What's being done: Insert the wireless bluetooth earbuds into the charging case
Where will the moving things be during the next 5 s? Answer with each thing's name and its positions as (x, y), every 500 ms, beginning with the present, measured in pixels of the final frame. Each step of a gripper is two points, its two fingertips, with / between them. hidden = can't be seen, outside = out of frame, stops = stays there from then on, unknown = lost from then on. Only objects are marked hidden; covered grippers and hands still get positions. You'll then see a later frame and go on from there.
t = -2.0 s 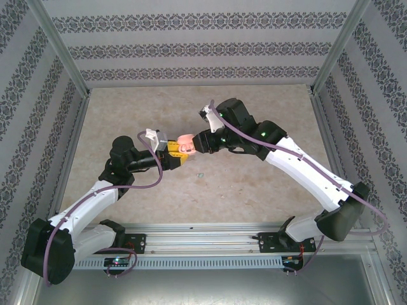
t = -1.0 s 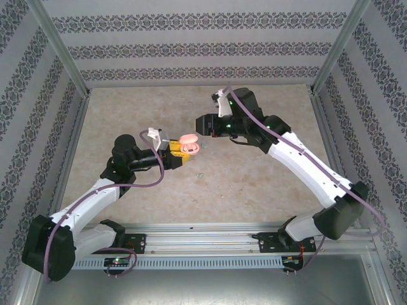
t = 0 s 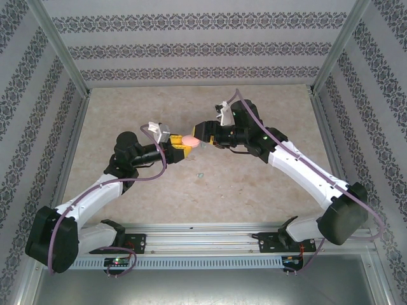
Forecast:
pink charging case: (190, 141) (190, 137) (187, 134) (182, 131) (171, 134) (158, 143) (162, 148) (165, 150) hidden hidden hidden
robot's left gripper: (188, 141)/(190, 147) (188, 137)/(190, 142) (187, 135)/(190, 140) (177, 133)/(187, 149) (150, 141)/(166, 151) (143, 149)/(160, 156) (143, 149)/(159, 156) (146, 150)/(162, 157) (160, 151)/(173, 158) (165, 151)/(177, 158) (167, 151)/(179, 158)
robot's right gripper: (192, 134)/(201, 138) (188, 131)/(193, 136) (187, 130)/(189, 133) (185, 128)/(188, 132) (167, 124)/(171, 127) (156, 143)/(161, 144) (160, 143)/(168, 144) (165, 135)/(175, 135) (216, 118)/(228, 117) (221, 129)/(234, 124) (223, 129)/(234, 124)

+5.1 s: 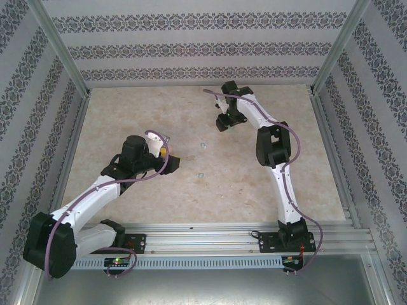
mint green charging case: (226, 126) (213, 131) (200, 135) (188, 139) (184, 139) (184, 138) (183, 130) (183, 123) (182, 119) stops
robot's left gripper: (168, 151)/(179, 158) (165, 147)/(177, 153) (157, 133)/(169, 135) (166, 140)/(174, 139) (176, 143)/(181, 141) (180, 142)/(182, 141) (179, 135)/(181, 134) (177, 124)/(178, 122) (177, 121)/(178, 119) (176, 118)/(177, 117) (177, 122)/(180, 122)
robot's right gripper: (223, 129)/(233, 125) (225, 136)/(232, 132) (196, 146)/(201, 140) (185, 147)/(191, 141) (181, 147)/(186, 140) (182, 148)/(188, 141) (190, 130)/(200, 126) (192, 122)/(201, 126) (185, 119)/(191, 125) (182, 116)/(184, 120) (187, 117)/(189, 120)

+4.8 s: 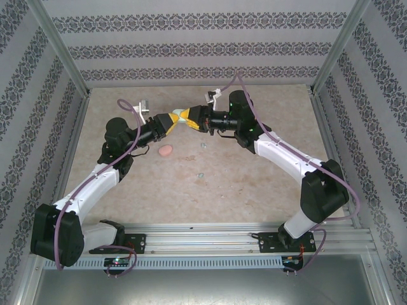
mint green charging case: (180, 116) (187, 121) (195, 127) (195, 130) (195, 130) (195, 130) (195, 130) (195, 130) (195, 133) (192, 136) (190, 136)
robot's left gripper: (177, 120)/(178, 117) (176, 123)/(181, 135) (188, 125)/(191, 141) (196, 123)/(197, 136) (196, 125)/(197, 136) (197, 124)/(197, 138) (197, 127)/(198, 137) (198, 128)/(198, 136) (195, 132)/(194, 140) (194, 136)/(192, 144) (192, 137)/(191, 144)
robot's right gripper: (183, 117)/(184, 120) (198, 118)/(199, 121) (201, 128)/(202, 131) (199, 131)/(200, 134) (198, 130)/(200, 134) (198, 131)/(199, 134) (198, 131)/(199, 134) (199, 128)/(204, 136) (205, 136)/(213, 129) (194, 145)/(198, 136) (194, 142)/(197, 137)

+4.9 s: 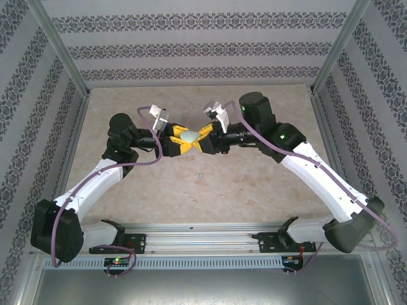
robot's left gripper: (193, 137)/(191, 145) (192, 134)/(191, 140) (193, 133)/(192, 139) (193, 136)/(192, 142) (193, 138)/(192, 144) (192, 140)/(190, 146) (188, 136)/(188, 154) (190, 139)/(189, 150) stops
robot's right gripper: (194, 143)/(197, 138) (195, 133)/(197, 131) (193, 126)/(198, 123) (190, 124)/(193, 121) (189, 131)/(194, 125) (190, 131)/(191, 129) (189, 133)/(190, 131) (189, 133)/(190, 131) (188, 135)/(190, 130) (187, 137)/(192, 128) (189, 133)/(195, 126)

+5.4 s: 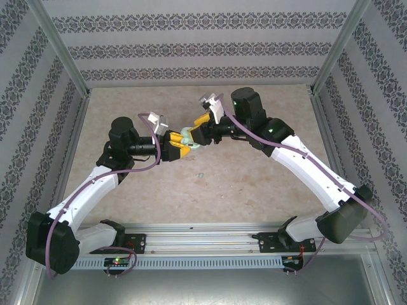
mint green charging case: (190, 138) (188, 136) (184, 137) (181, 137) (179, 139) (178, 140) (178, 141) stops
robot's left gripper: (189, 142)/(189, 147) (187, 140)/(187, 145) (182, 139)/(184, 143) (178, 142)/(180, 146) (176, 144)/(178, 149) (176, 145)/(178, 149) stops
robot's right gripper: (189, 132)/(195, 124) (190, 130)/(197, 122) (200, 129)/(209, 124) (217, 164)/(225, 167) (205, 172)/(212, 176) (202, 178)/(207, 182) (200, 178)/(204, 181) stops

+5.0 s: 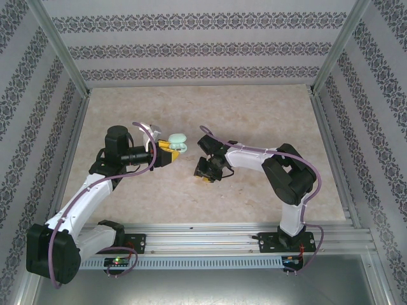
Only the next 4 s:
mint green charging case: (177, 143) (177, 143) (177, 144) (178, 144) (178, 140) (183, 136) (186, 139) (187, 140) hidden
robot's left gripper: (175, 148)/(177, 152) (175, 148)/(177, 152) (175, 149)/(177, 153) (175, 149)/(177, 154) (176, 145)/(178, 149) (182, 140)/(184, 145) (184, 143)/(186, 148) stops
robot's right gripper: (198, 176)/(204, 179) (197, 172)/(203, 174) (196, 172)/(202, 174) (198, 173)/(201, 174) (206, 154)/(209, 155) (212, 146)/(215, 147) (190, 140)/(193, 140) (183, 141)/(186, 140) (181, 142)/(186, 142)

